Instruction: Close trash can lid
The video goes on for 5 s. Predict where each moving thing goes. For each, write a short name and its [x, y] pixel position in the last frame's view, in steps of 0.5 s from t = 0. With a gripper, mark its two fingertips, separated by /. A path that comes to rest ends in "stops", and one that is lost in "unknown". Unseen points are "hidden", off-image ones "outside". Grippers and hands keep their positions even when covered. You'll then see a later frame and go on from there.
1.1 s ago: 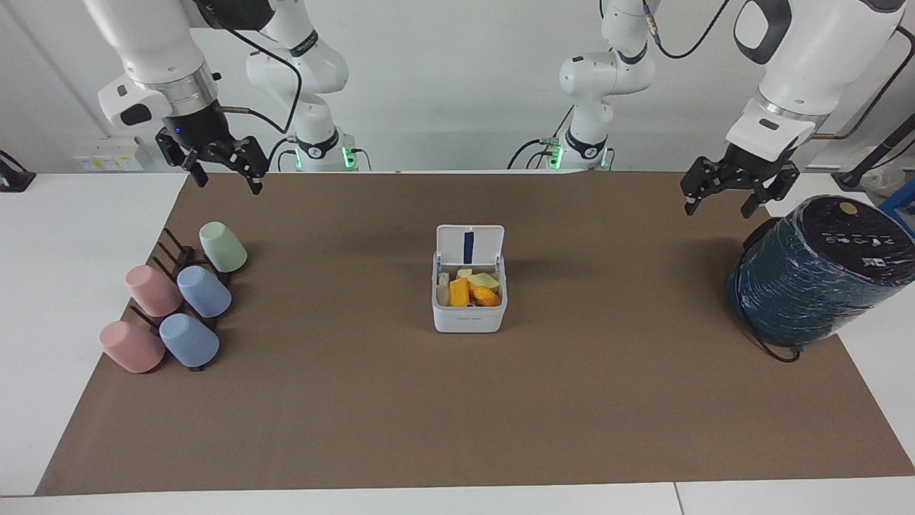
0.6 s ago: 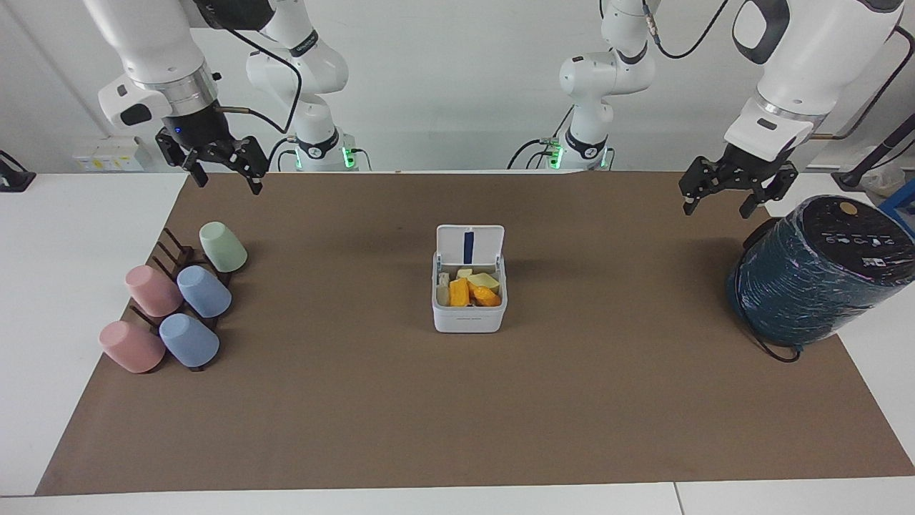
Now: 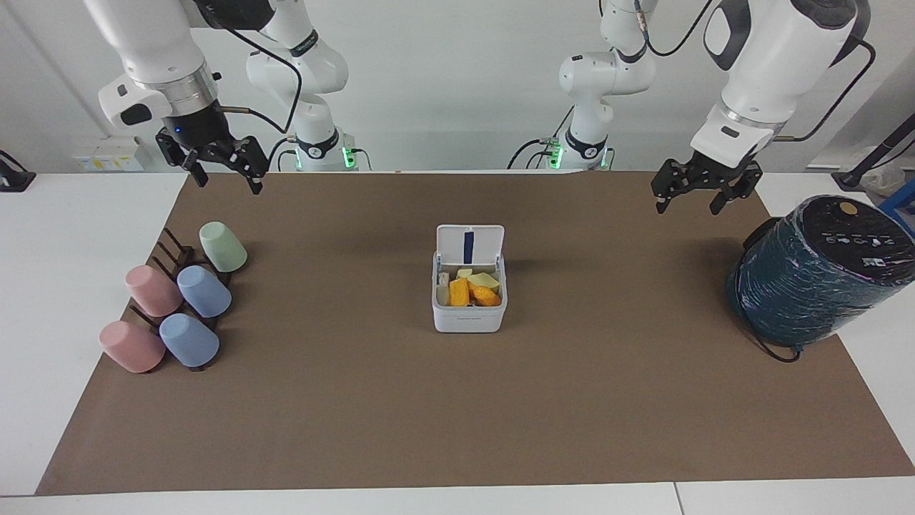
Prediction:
white trash can lid: [469, 245] [469, 245] [469, 245] [469, 245] [469, 246] [469, 251] [469, 258] [469, 264] [469, 273] stops
robot's left gripper: [663, 209]/[713, 209] [608, 198]/[631, 198] [543, 184]/[554, 183] [507, 196]/[513, 196] [484, 225]/[488, 225] [469, 241]/[473, 240] [468, 256]/[472, 255] [469, 268]/[471, 268] [470, 281]/[470, 281] [469, 288]/[470, 287] [469, 289]/[469, 289]

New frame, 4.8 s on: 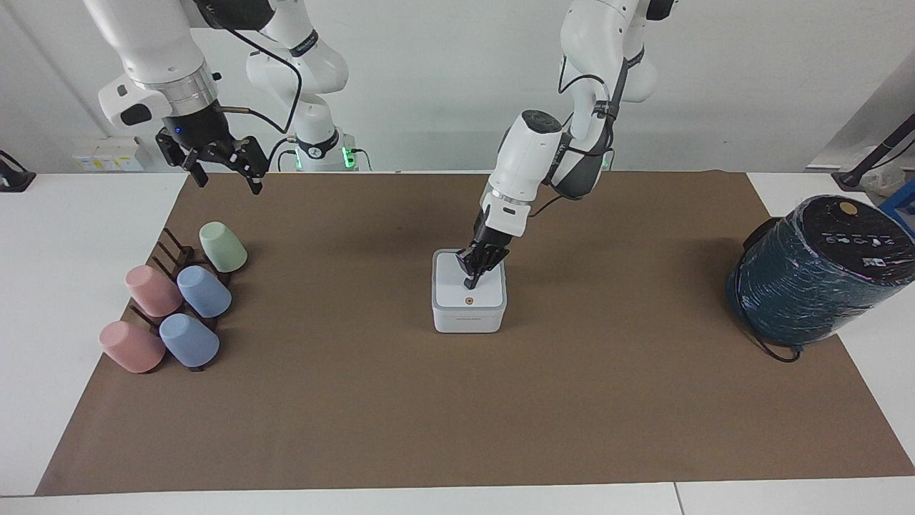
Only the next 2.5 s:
robot's left gripper: [469, 288]/[469, 288] [469, 289]/[469, 289] [491, 286]/[491, 286] [558, 270]/[559, 269] [655, 237]/[655, 237] [685, 206]/[686, 206]

